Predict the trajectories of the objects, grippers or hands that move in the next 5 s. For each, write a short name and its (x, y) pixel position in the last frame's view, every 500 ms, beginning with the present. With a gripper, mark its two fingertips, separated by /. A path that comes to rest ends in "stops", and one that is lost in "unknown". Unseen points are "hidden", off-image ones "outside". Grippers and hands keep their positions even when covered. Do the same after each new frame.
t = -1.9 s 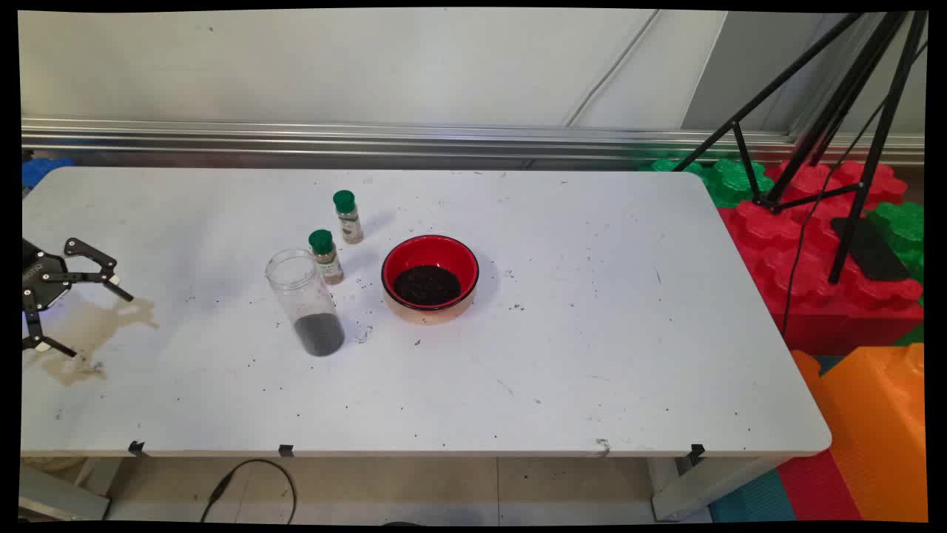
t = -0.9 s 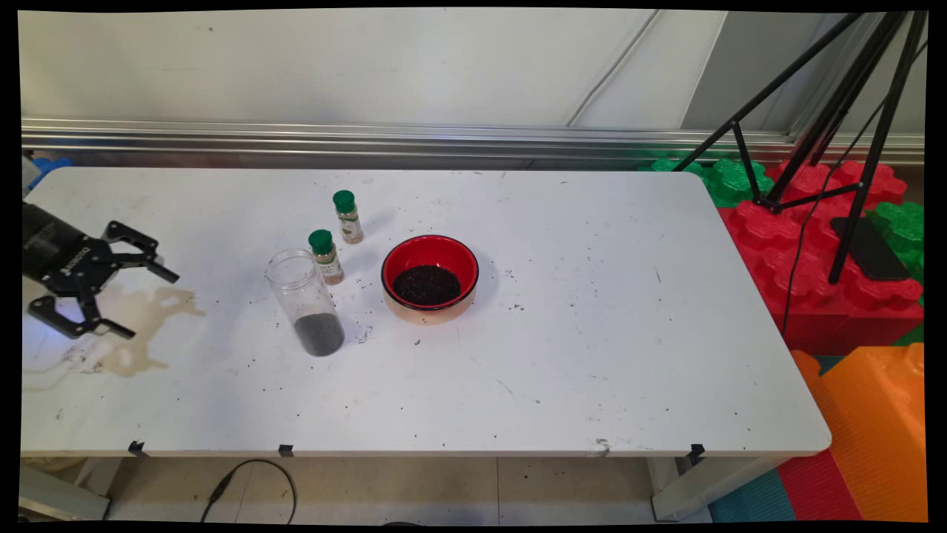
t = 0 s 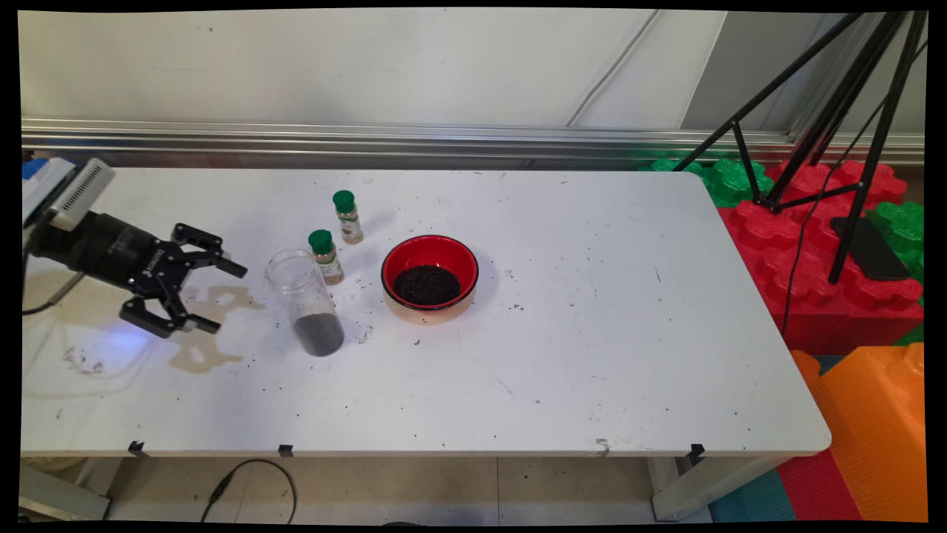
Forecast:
clear plastic jar: (305, 302) (305, 302) (305, 302) (305, 302) (307, 300) (311, 299) (314, 295) (317, 284) (324, 269) (338, 238) (355, 210)
black two-finger gripper: (244, 274)/(218, 329) (273, 274)/(251, 329) (298, 272)/(281, 327) (311, 271)/(304, 326) (319, 273)/(317, 323) (325, 276)/(326, 318) (329, 277)/(332, 312) (333, 265)/(336, 301) (340, 248)/(342, 286) (355, 219)/(356, 259) (370, 190)/(370, 233)

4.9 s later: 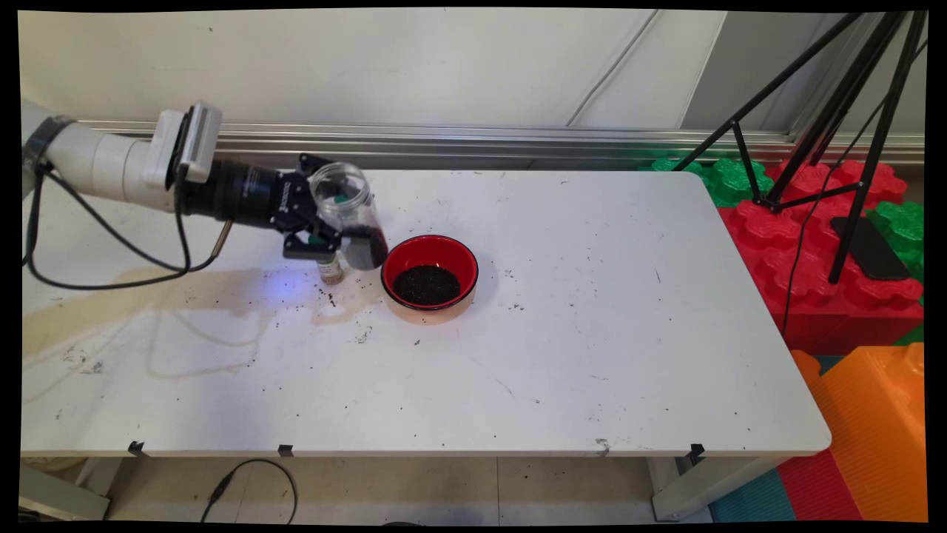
clear plastic jar: (349, 216) (369, 192) (389, 167) (408, 161) (418, 163) (423, 166) stops
black two-finger gripper: (365, 197)/(365, 240) (383, 172)/(382, 215) (401, 147)/(400, 191) (420, 142)/(417, 187) (431, 146)/(429, 187) (437, 150)/(435, 190) (440, 152)/(438, 192) (444, 154)/(440, 192) (447, 157)/(440, 191) stops

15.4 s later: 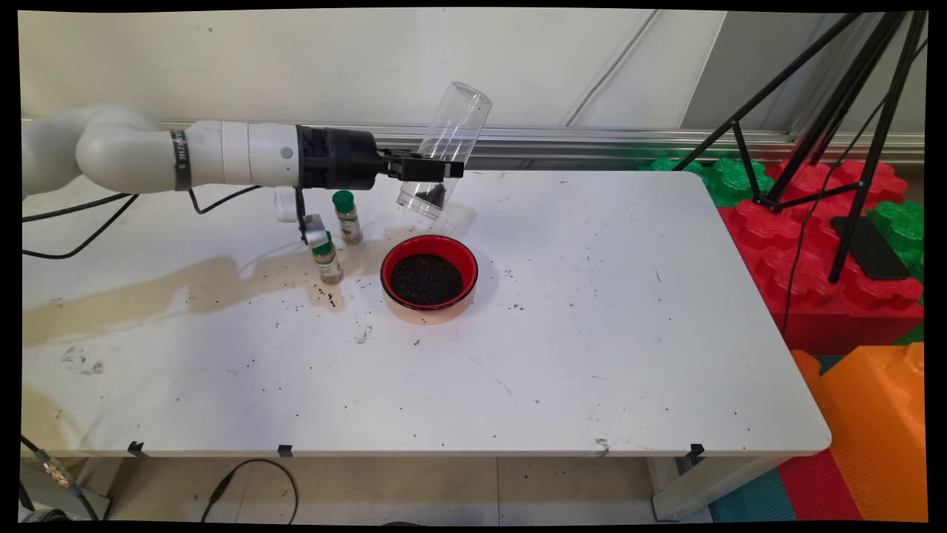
clear plastic jar: (445, 150) (443, 150) (440, 150) (435, 152) (431, 152) (427, 154) (423, 157) (417, 162) (411, 169) (403, 170) (395, 170)
black two-finger gripper: (463, 170)/(450, 172) (462, 168)/(448, 172) (461, 165)/(446, 172) (457, 160)/(442, 178) (454, 155)/(440, 180) (450, 151)/(437, 184) (447, 147)/(434, 188) (441, 147)/(430, 194) (436, 150)/(428, 198) (428, 150)/(424, 198) (418, 149)/(419, 198)

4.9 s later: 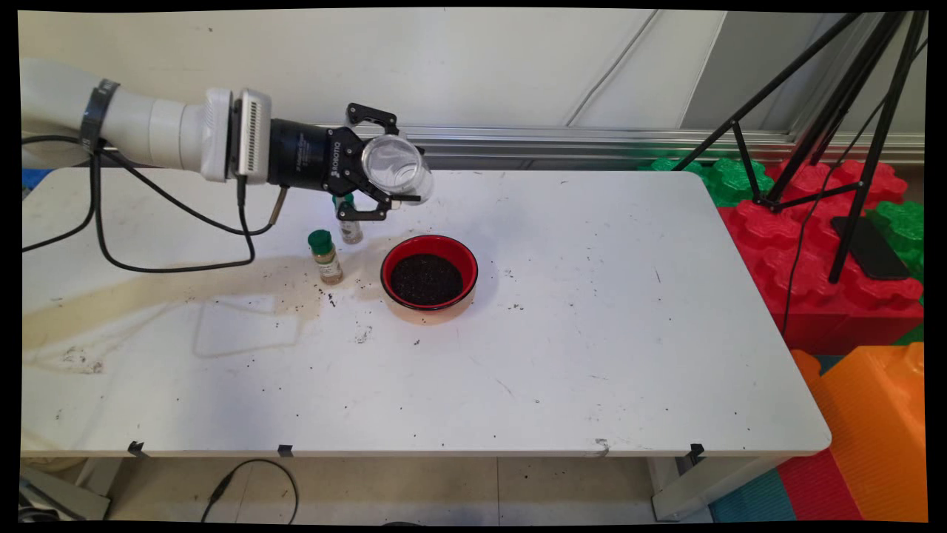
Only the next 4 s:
clear plastic jar: (397, 170) (385, 169) (366, 177) (342, 192) (318, 216) (307, 241) (311, 264) (314, 286) (317, 302)
black two-finger gripper: (420, 150)/(420, 198) (407, 149)/(409, 197) (385, 157)/(388, 204) (360, 172)/(363, 217) (336, 196)/(339, 240) (325, 224)/(326, 266) (327, 246)/(328, 287) (330, 269)/(330, 309) (331, 286)/(331, 324)

